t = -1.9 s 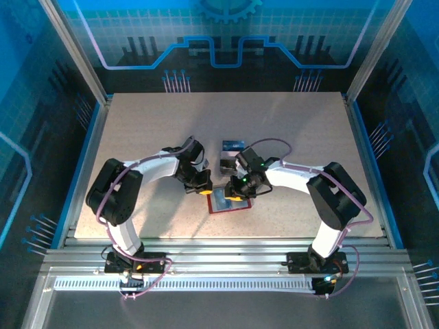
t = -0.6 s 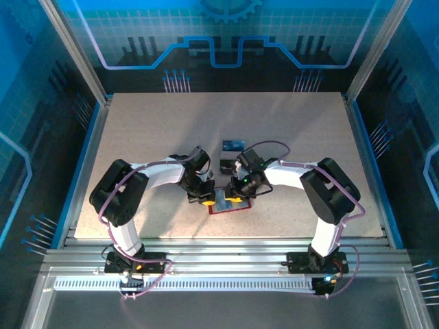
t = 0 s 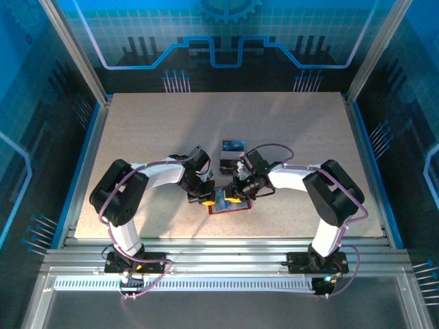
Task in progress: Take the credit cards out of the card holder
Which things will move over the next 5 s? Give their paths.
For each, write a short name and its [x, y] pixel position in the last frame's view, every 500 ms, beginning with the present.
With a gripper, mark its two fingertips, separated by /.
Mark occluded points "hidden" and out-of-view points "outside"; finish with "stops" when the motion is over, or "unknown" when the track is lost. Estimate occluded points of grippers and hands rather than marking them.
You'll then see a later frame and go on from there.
blue credit card: [221, 199] [222, 198] [229, 197] [233, 188] [237, 178] [239, 167] [235, 150] [233, 144] stops
robot's left gripper: [213, 204]/[213, 204] [213, 204]/[213, 204] [212, 204]/[212, 204] [210, 203]/[210, 203] [211, 197]/[211, 197] [208, 190]/[208, 190] [203, 187]/[203, 187] [200, 188]/[200, 188] stops
robot's right gripper: [225, 198]/[228, 200] [227, 198]/[228, 198] [233, 196]/[234, 196] [237, 194]/[237, 194] [241, 182]/[241, 182] [244, 164]/[244, 164] [239, 149]/[239, 149] [236, 142]/[236, 142] [236, 144]/[236, 144] [236, 142]/[236, 140] [238, 147]/[240, 139]

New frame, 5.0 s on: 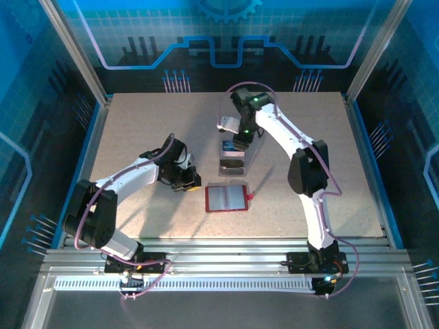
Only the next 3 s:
robot's left gripper: [199, 187]/[200, 186] [186, 181]/[206, 173] [162, 162]/[184, 157] [141, 162]/[165, 160] [142, 156]/[164, 155] stops
robot's right gripper: [238, 147]/[241, 139] [251, 157]/[262, 138] [280, 159]/[302, 150] [293, 155]/[317, 153] [287, 154]/[310, 152] [284, 152]/[307, 148] [284, 152]/[307, 148]

